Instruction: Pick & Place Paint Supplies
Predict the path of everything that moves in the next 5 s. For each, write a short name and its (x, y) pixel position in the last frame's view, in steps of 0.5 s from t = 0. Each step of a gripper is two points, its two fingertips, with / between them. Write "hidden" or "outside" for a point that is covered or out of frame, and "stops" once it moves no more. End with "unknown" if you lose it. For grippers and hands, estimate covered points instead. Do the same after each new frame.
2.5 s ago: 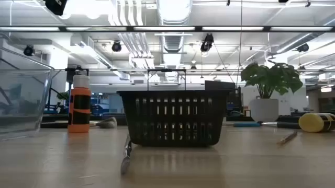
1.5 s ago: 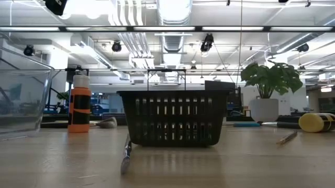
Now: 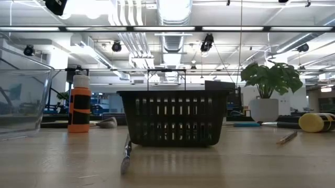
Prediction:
orange paint bottle with white cap: (80, 104) (80, 104) (80, 104) (80, 104) (80, 104) (80, 104) (80, 104) (80, 104) (80, 104) (83, 102) (134, 65)
robot's left gripper: outside outside outside (100, 9)/(99, 7) (92, 32)/(89, 30) (96, 34)/(83, 22) (86, 63)/(73, 56) (90, 79)/(80, 75) (90, 87)/(80, 83) (92, 84)/(87, 81) (138, 50)/(135, 46)

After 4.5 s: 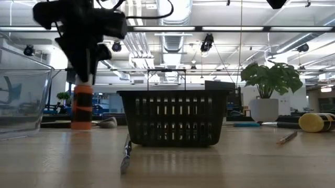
orange paint bottle with white cap: (83, 102) (134, 65) (167, 64) (184, 72) (187, 86) (182, 96) (166, 98) (165, 103) stops
robot's left gripper: (92, 84)/(87, 81) (138, 50)/(135, 46) (182, 34)/(179, 28) (186, 54)/(183, 50) (190, 62)/(187, 59) (184, 73)/(181, 71) (171, 76)/(167, 73) (170, 83)/(166, 81) (178, 66)/(172, 57) (166, 9)/outside (157, 7)/outside
robot's right gripper: outside outside outside outside outside outside outside outside outside (280, 6)/(272, 23) outside/(328, 82)

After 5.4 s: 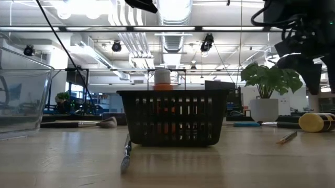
yellow paint bottle with white cap: (321, 122) (321, 122) (321, 122) (321, 122) (317, 122) (305, 99) (273, 61) (241, 23) (237, 17) (228, 19) (228, 15)
robot's left gripper: (157, 12)/(152, 5) (157, 12)/(152, 5) (157, 12)/(151, 5) (157, 12)/(151, 5) (157, 13)/(151, 5) (155, 15)/(150, 7) outside outside outside (224, 9)/(224, 7) (223, 10)/(223, 8)
robot's right gripper: outside/(316, 94) outside/(322, 105) outside/(329, 117) outside/(328, 120) outside outside/(325, 103) (277, 45)/(271, 48) (261, 42)/(255, 44) (255, 36)/(250, 39) (252, 26)/(247, 29) (251, 13)/(246, 18)

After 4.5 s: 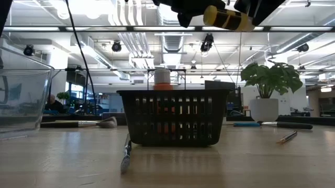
yellow paint bottle with white cap: (228, 19) (228, 15) (236, 19) (267, 43) (297, 63) (327, 84) hidden hidden hidden hidden hidden
robot's left gripper: (224, 9)/(224, 7) (223, 10)/(223, 8) (220, 9)/(220, 8) (182, 6)/(181, 5) (165, 17)/(164, 16) (157, 34)/(156, 33) (157, 36)/(155, 36) (157, 33)/(155, 33) (161, 28)/(160, 28) stops
robot's right gripper: (252, 26)/(247, 29) (251, 13)/(246, 18) (257, 13)/(251, 18) (293, 36)/(286, 40) outside/(323, 60) outside/(334, 64) outside outside outside outside outside

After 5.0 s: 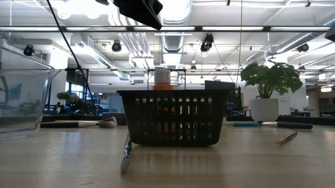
yellow paint bottle with white cap: hidden hidden hidden hidden hidden hidden hidden (294, 43) (232, 41) (201, 34) (193, 43)
robot's left gripper: (160, 28)/(159, 28) (160, 29)/(158, 28) (162, 34)/(161, 33) (163, 33)/(162, 32) (163, 32)/(162, 32) (164, 32)/(162, 31) (163, 33)/(161, 32) (145, 42)/(144, 41) (130, 34)/(128, 33) (122, 31)/(121, 30) (119, 31)/(117, 30)
robot's right gripper: outside outside outside outside outside outside outside (287, 25)/(282, 31) (230, 22)/(226, 28) (209, 8)/(204, 17) (204, 11)/(199, 19)

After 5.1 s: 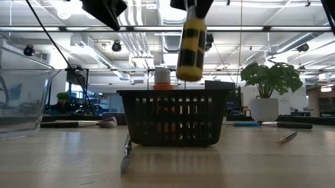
yellow paint bottle with white cap: (192, 46) (189, 57) (190, 70) (191, 84) (191, 89) (190, 94) (190, 99) (191, 102) stops
robot's right gripper: (202, 19)/(197, 26) (197, 34)/(192, 38) (200, 47)/(195, 51) (197, 60)/(191, 62) (198, 71)/(193, 73) (196, 72)/(190, 74) (196, 73)/(188, 76) (197, 65)/(188, 68) (212, 30)/(208, 32) (217, 73)/(217, 73) (210, 80)/(215, 81)

